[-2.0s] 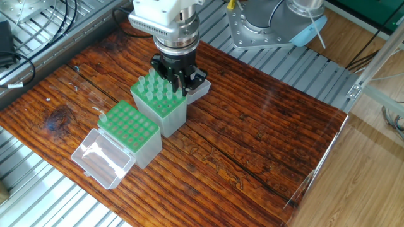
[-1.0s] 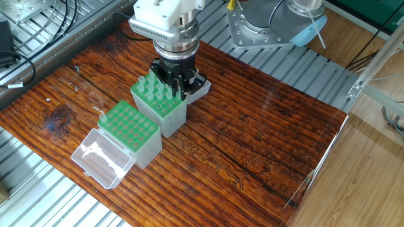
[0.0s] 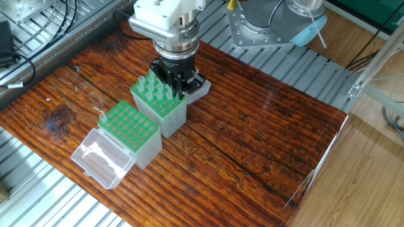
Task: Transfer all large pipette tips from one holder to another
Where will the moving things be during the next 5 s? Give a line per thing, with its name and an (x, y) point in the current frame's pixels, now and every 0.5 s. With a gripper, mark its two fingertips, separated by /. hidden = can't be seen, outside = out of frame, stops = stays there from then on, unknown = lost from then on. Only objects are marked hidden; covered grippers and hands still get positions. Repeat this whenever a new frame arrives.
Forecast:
clear large pipette tip: (180, 105) (180, 105) (180, 103) (180, 100) (180, 97) (180, 93) (180, 90) (179, 86) (178, 83) (177, 80) (176, 77)
gripper: (182, 95)/(178, 94) (182, 93)/(178, 91) (182, 90)/(179, 89) (182, 88)/(179, 86) (182, 83)/(179, 81) (182, 77)/(178, 76) (181, 73)/(178, 72) (180, 70)/(177, 68) (178, 66)/(175, 65) (177, 64)/(174, 62) (177, 59)/(173, 57)

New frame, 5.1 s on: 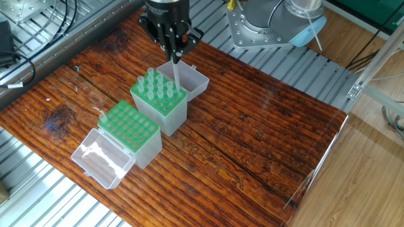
clear large pipette tip: (176, 76) (175, 71) (174, 63) (171, 58) (160, 59) (154, 59) (151, 61) (144, 70) (137, 77) (125, 84) (112, 95)
gripper: (177, 57)/(173, 56) (175, 49)/(171, 48) (174, 41)/(170, 40) (169, 34)/(165, 33) (157, 35)/(156, 35) (151, 33)/(150, 33) (150, 35)/(149, 35) (138, 52)/(138, 52) (133, 56)/(132, 56) (119, 60)/(118, 60) (103, 71)/(102, 71)

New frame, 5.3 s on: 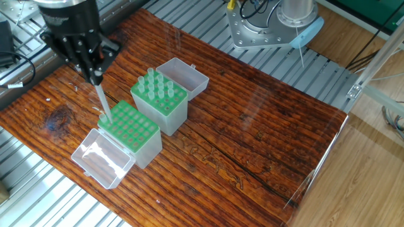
clear large pipette tip: (104, 102) (102, 103) (107, 105) (105, 110) (105, 110) (105, 111) (106, 110) (106, 111) stops
gripper: (99, 77)/(98, 76) (96, 79)/(96, 79) (100, 84)/(99, 84) (99, 89)/(98, 88) (99, 89)/(98, 89) (99, 90)/(98, 90) (100, 89)/(99, 89) (100, 90)/(99, 90) stops

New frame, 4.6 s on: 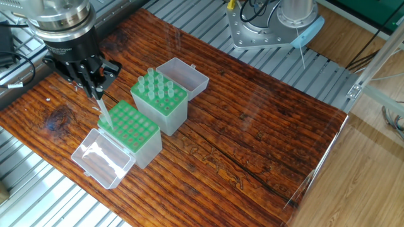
clear large pipette tip: (105, 114) (106, 114) (107, 114) (109, 113) (117, 136) stops
gripper: (99, 93)/(98, 92) (101, 93)/(97, 93) (104, 94)/(96, 92) (107, 93)/(96, 91) (109, 92)/(96, 90) (109, 92)/(96, 90) (120, 88)/(108, 86) (148, 86)/(137, 83) (161, 86)/(150, 84) (167, 88)/(155, 87) (160, 90)/(148, 88)

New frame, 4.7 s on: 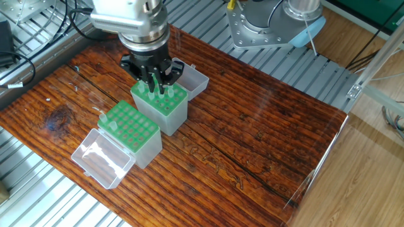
gripper: (165, 89)/(154, 88) (155, 92)/(144, 90) (152, 95)/(140, 92) (156, 96)/(144, 93) (157, 97)/(146, 94) (158, 98)/(147, 94) (158, 97)/(148, 93) (158, 97)/(148, 93) (156, 97)/(149, 94) (153, 96)/(150, 95) (152, 94)/(149, 93)

